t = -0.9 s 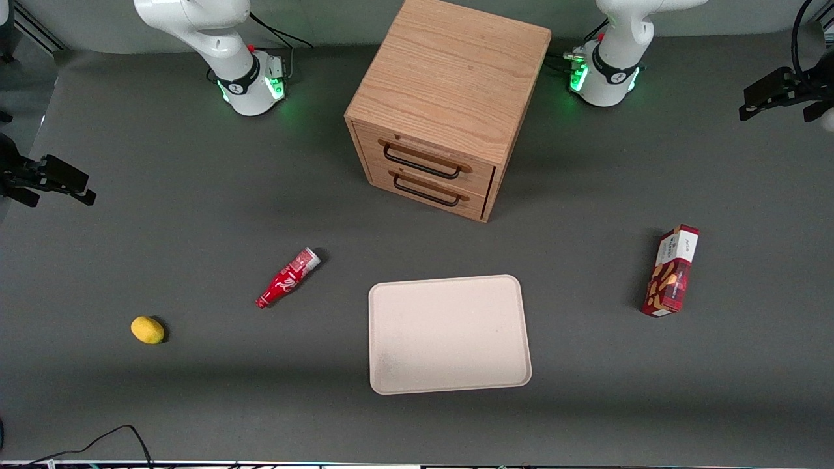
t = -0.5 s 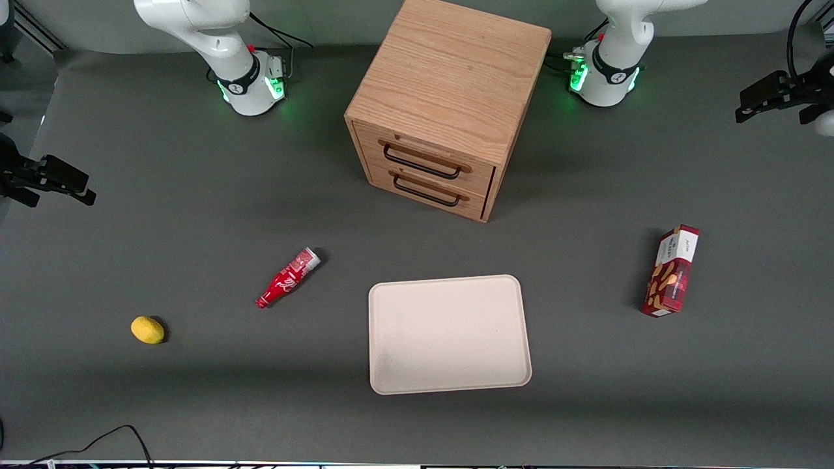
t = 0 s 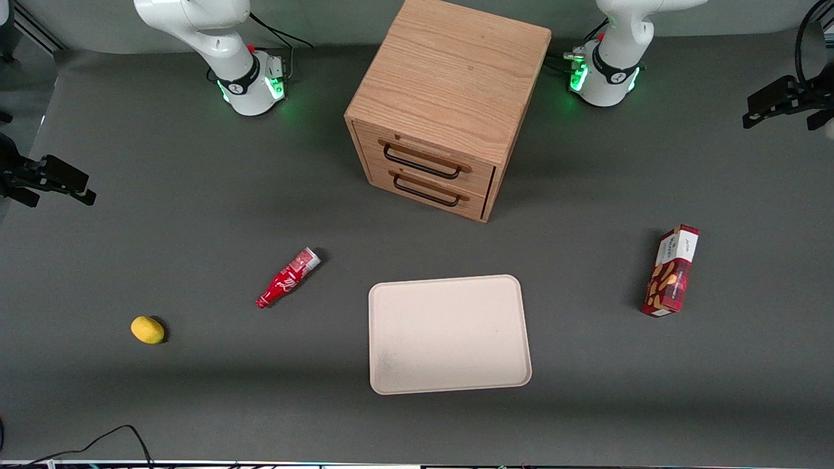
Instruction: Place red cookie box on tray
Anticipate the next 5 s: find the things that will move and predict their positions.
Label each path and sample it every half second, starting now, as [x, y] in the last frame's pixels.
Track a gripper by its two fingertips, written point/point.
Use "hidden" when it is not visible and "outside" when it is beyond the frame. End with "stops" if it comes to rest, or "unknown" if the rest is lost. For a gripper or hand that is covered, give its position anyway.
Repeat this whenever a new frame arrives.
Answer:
red cookie box: [670, 271] [670, 271] [670, 271] [670, 271] [670, 271] [672, 273] [707, 257] [720, 209] [635, 256] [551, 303] [524, 318]
gripper: [744, 123]/[805, 125] [746, 175]/[798, 190] [691, 235]/[730, 251] [669, 255]/[705, 270] [661, 262]/[687, 272] [670, 268]/[678, 271] [707, 254]/[715, 257] [712, 201]/[723, 202] [575, 243]/[585, 242] [528, 301]/[536, 300] [509, 319]/[516, 318]

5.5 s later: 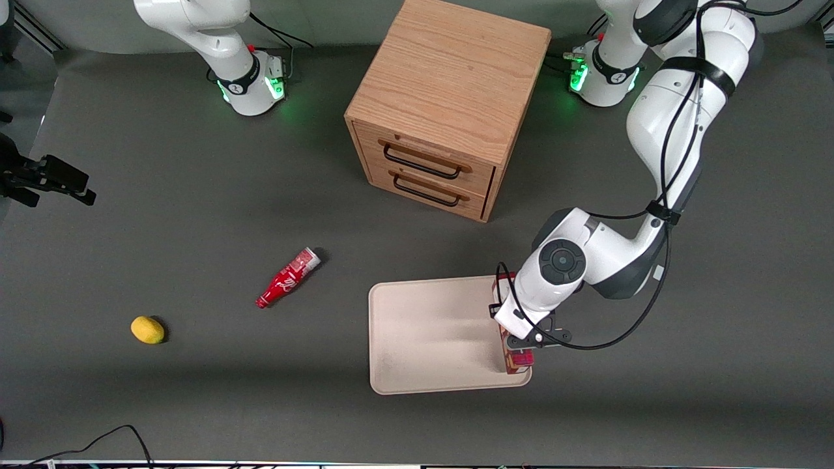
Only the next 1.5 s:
gripper: [507, 319]/[516, 318] [501, 318]/[537, 313] [533, 291]/[578, 280] [650, 238]/[704, 230]

